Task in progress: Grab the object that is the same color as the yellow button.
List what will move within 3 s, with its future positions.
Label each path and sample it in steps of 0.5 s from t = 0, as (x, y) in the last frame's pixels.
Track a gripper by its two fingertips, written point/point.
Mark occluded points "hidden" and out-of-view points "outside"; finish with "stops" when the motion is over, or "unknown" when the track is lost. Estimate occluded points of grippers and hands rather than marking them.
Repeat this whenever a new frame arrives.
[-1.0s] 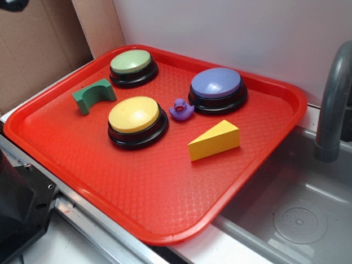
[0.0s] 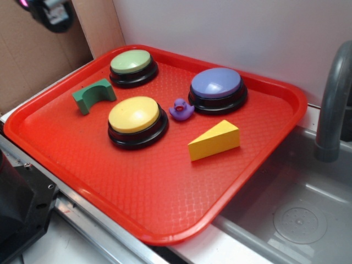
yellow wedge block: (216, 141) (216, 141) (216, 141) (216, 141) (206, 130) (181, 102) (156, 74)
robot's right gripper: (46, 14)/(68, 28) (154, 39)/(185, 61) (205, 90)/(244, 109) (209, 117)/(248, 134) (213, 137)/(245, 153) (208, 139)/(228, 151) (164, 77)/(181, 88)

